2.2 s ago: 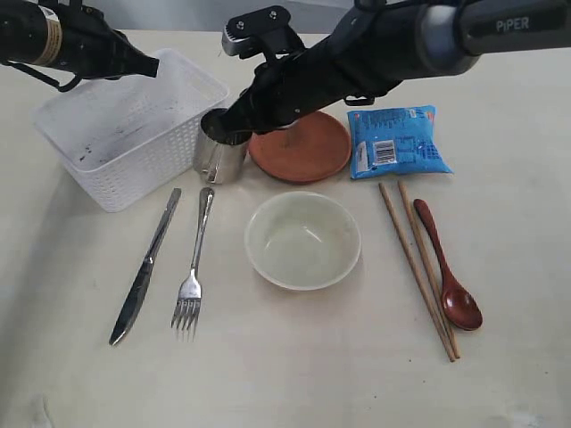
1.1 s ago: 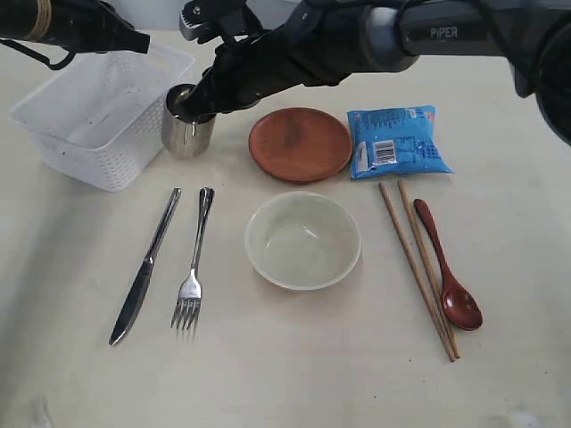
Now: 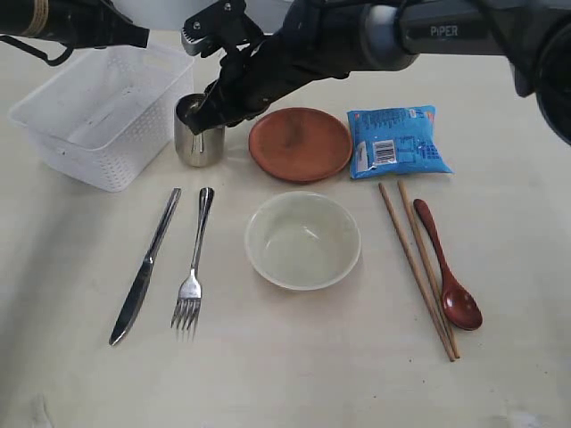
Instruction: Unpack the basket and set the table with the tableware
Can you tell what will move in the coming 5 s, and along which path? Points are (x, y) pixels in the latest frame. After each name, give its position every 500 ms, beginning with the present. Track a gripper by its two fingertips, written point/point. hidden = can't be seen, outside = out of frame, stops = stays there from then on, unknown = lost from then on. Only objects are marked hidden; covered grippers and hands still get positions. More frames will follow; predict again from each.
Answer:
blue snack packet: (397, 142) (397, 142) (397, 142) (397, 142) (396, 142) (396, 142) (396, 145) (393, 135) (391, 100) (328, 116) (308, 133)
robot's left gripper: (128, 29)/(128, 29) (128, 29)/(128, 29) (129, 29)/(130, 29) (132, 30)/(132, 30) (135, 31)/(135, 31) (135, 31)/(135, 31) (139, 32)/(139, 32) stops
robot's right gripper: (206, 118)/(224, 104) (196, 99)/(224, 80) (322, 45)/(352, 34) (377, 119)/(419, 111) (384, 130)/(409, 125) (400, 134)/(400, 134) (395, 140)/(432, 136) (396, 153)/(421, 152) (414, 119)/(417, 118) (316, 113)/(319, 113) (288, 130)/(320, 127)

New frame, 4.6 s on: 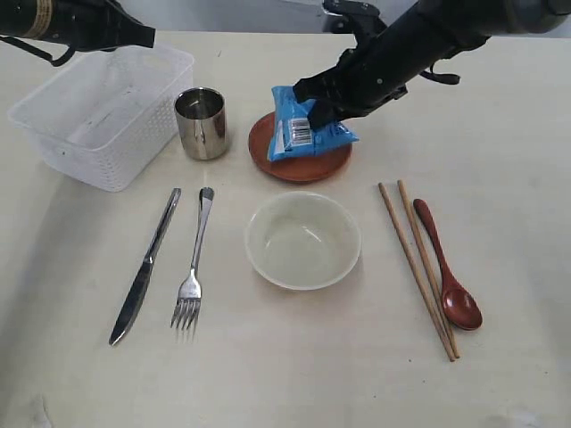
blue snack packet: (307, 126) (309, 135) (299, 139) (309, 131) (309, 131) (312, 132) (316, 133) (318, 133) (319, 132) (321, 132) (330, 127)
round brown plate: (300, 144) (300, 144) (300, 144) (300, 144) (300, 144) (300, 144) (300, 144) (301, 144) (304, 143) (306, 143) (316, 139)
robot's right gripper: (310, 123)/(315, 122) (288, 131)/(319, 128) (285, 138)/(316, 134) (322, 104)/(357, 98) (305, 92)/(305, 92) (298, 138)/(298, 138) (281, 122)/(281, 122) (247, 144)/(247, 144) (238, 150)/(238, 150) (240, 159)/(240, 159) (254, 157)/(254, 157)

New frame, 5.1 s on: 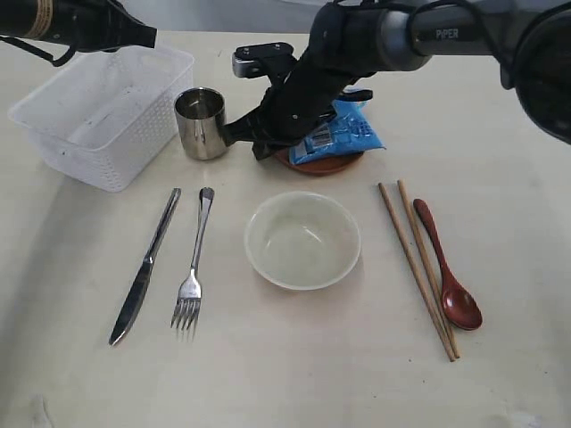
blue snack packet: (332, 126) (362, 111) (367, 108) (367, 108) (367, 110) (367, 118) (368, 121) (368, 121) (369, 123) (369, 125) (369, 129)
round brown plate: (319, 138) (351, 122) stops
robot's right gripper: (258, 155)/(258, 155) (298, 137)/(298, 137) (306, 136)/(306, 136) (350, 57)/(350, 57) (354, 57)/(354, 57) (352, 91)/(352, 91) (354, 64)/(354, 64) (353, 81)/(353, 81) (353, 88)/(353, 88) (353, 96)/(353, 96) (346, 83)/(346, 83)

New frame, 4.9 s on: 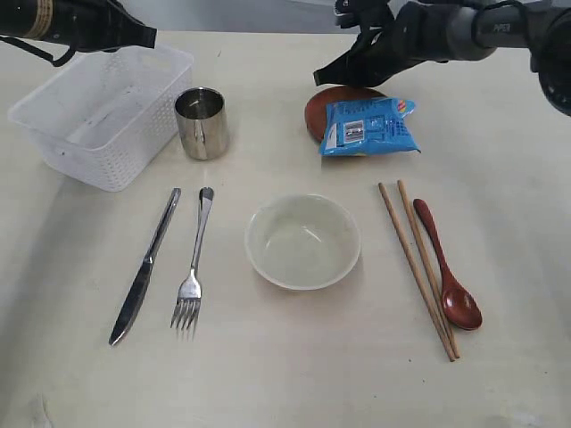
blue snack packet: (368, 127) (373, 138) (373, 138) (373, 139) (364, 121) stops
wooden chopstick: (417, 272) (417, 272) (417, 272) (417, 272) (417, 272) (417, 272) (417, 272) (417, 272) (417, 272) (419, 272) (405, 266)
robot's left gripper: (143, 34)/(143, 34) (140, 33)/(140, 33) (140, 33)/(140, 33) (142, 33)/(142, 33) (142, 33)/(142, 33) (143, 34)/(143, 34) (154, 37)/(154, 37) stops
robot's right gripper: (347, 78)/(347, 78) (346, 89)/(346, 89) (382, 75)/(382, 75) (382, 129)/(382, 129) (370, 120)/(370, 120) (409, 136)/(409, 136) (434, 234)/(434, 234) (381, 229)/(404, 221) (375, 217)/(399, 209) (377, 226)/(400, 219) (386, 220)/(389, 219)

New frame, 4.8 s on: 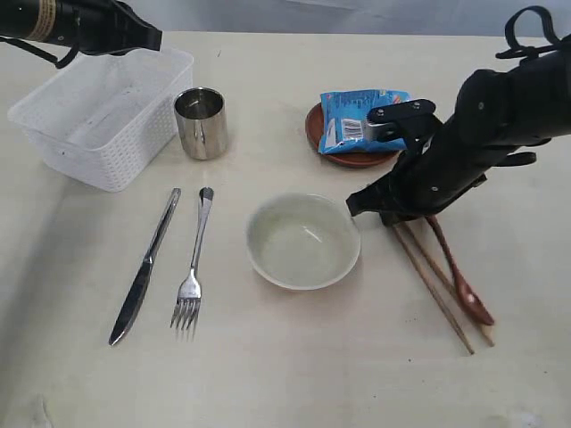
wooden chopstick: (422, 273) (378, 255) (335, 238) (306, 250) (290, 257) (289, 248) (278, 239) (273, 240) stops
wooden chopstick: (435, 267) (441, 262) (446, 257) (446, 257) (446, 257) (446, 257) (446, 257) (446, 257) (446, 257) (446, 257) (441, 258)
dark red wooden spoon: (454, 263) (464, 261) (475, 259) stops
robot's right gripper: (386, 221)/(390, 220) (382, 197)/(386, 197) (322, 165)/(326, 165) (289, 190)/(293, 192) (292, 194)/(296, 195) (289, 193)/(299, 196) (277, 165)/(312, 174) (405, 214)/(439, 207) (405, 235)/(437, 225) (401, 230)/(433, 221) (409, 238)/(422, 234)

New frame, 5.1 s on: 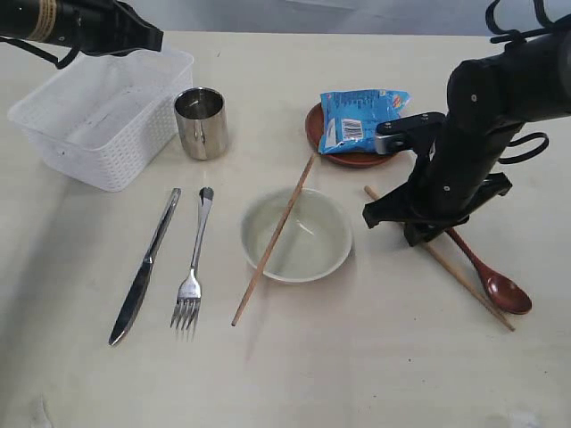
wooden chopstick: (440, 259) (437, 270) (365, 222) (302, 208) (312, 247) (317, 253) (317, 253) (317, 253) (314, 253) (299, 249) (284, 246)
robot's left gripper: (158, 39)/(158, 39) (158, 39)/(158, 39) (158, 39)/(158, 39) (163, 41)/(164, 41) (164, 41)/(164, 41) (168, 42)/(168, 42) (196, 42)/(196, 42) (208, 24)/(208, 24) (217, 167)/(217, 167) (257, 196)/(317, 232) (275, 214)/(328, 252)
robot's right gripper: (410, 240)/(424, 236) (419, 248)/(425, 247) (355, 186)/(361, 188) (308, 175)/(314, 178) (319, 212)/(324, 214) (305, 214)/(339, 230) (353, 120)/(389, 132) (496, 55)/(536, 61) (502, 37)/(544, 39) (509, 31)/(552, 33) (509, 32)/(552, 34)

